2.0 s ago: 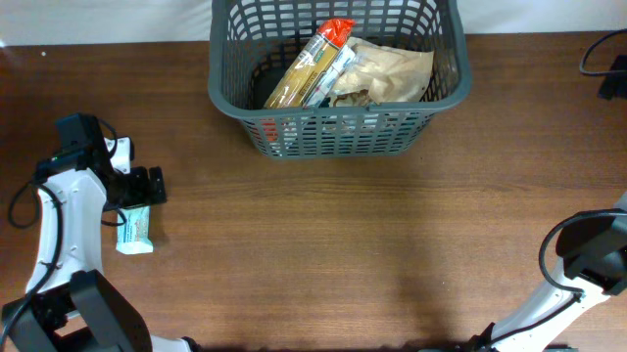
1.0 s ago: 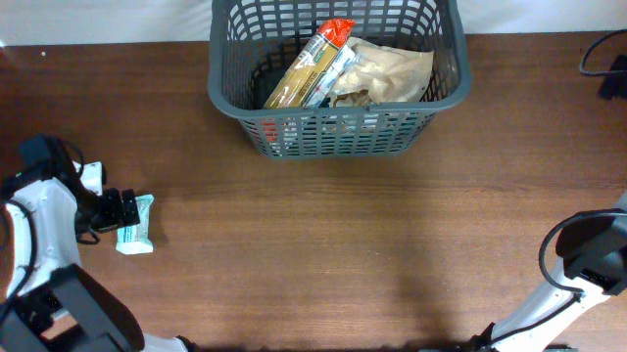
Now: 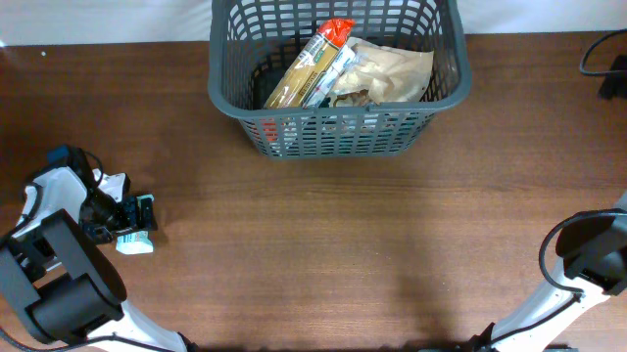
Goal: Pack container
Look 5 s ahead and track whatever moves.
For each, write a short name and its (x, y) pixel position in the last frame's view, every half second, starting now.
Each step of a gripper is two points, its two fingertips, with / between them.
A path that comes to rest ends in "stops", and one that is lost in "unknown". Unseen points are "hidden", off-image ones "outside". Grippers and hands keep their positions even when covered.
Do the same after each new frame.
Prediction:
small teal and white packet: (135, 224) (135, 224) (133, 225) (132, 198) (137, 35) (255, 16) (306, 42) (310, 75) (310, 97) (310, 118) (310, 127)
robot's left gripper: (113, 239)/(156, 228) (114, 237)/(153, 228) (134, 232)/(135, 232) (134, 205)/(135, 204) (145, 40)/(146, 40) (262, 4)/(263, 5) (303, 45)/(304, 46) (310, 77)/(315, 81) (296, 57)/(333, 83) outside/(277, 12) outside/(183, 20)

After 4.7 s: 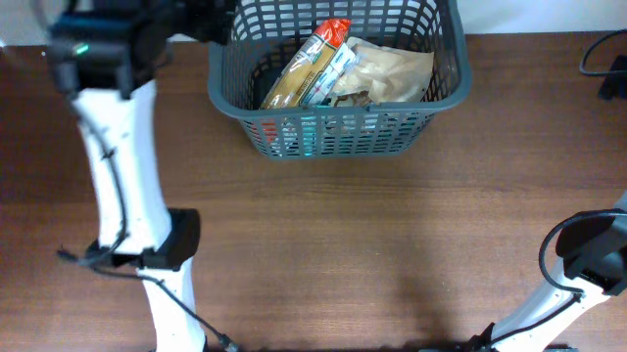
robot's left gripper: outside/(230, 4) (83, 24)/(168, 47) (63, 95)/(152, 113) (89, 196)/(166, 201) (162, 211)/(217, 211) (178, 210)/(229, 210) stops
robot's right gripper: (611, 91)/outside (611, 91)/outside (611, 91)/outside (611, 91)/outside (611, 91)/outside (611, 91)/outside (611, 91)/outside (614, 84)/outside (565, 55)/outside (515, 187)/(586, 189) (510, 261)/(580, 267)

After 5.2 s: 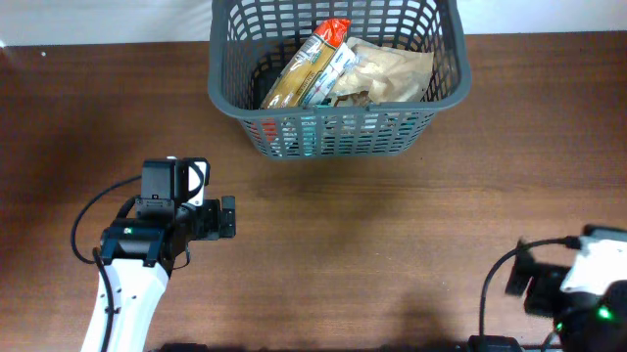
robot's left gripper: (180, 212)/(230, 212) (180, 212)/(230, 212) (180, 212)/(230, 212) (180, 212)/(230, 212) (180, 212)/(230, 212) (180, 212)/(230, 212) (180, 212)/(230, 212) (180, 212)/(230, 212) (180, 212)/(230, 212) (180, 212)/(230, 212) (173, 178)/(226, 179)
robot's right gripper: (522, 240)/(597, 248) (517, 185)/(596, 185) (487, 199)/(557, 194) (481, 200)/(548, 195) (468, 199)/(529, 194) (457, 204)/(513, 200) (441, 213)/(494, 208) stops

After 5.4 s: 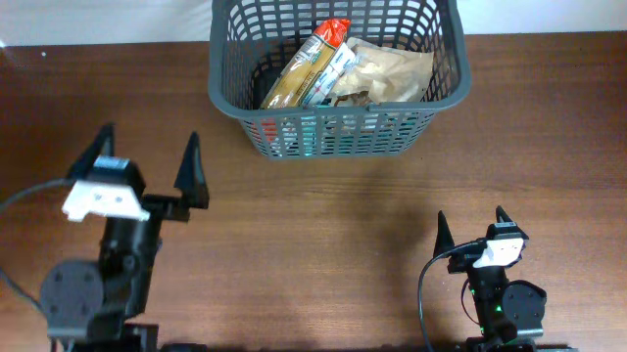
robot's left gripper: (115, 129)/(190, 136) (103, 180)/(182, 186) (123, 203)/(192, 205) (140, 204)/(202, 205) (162, 211)/(216, 213) (169, 218)/(221, 220) stops

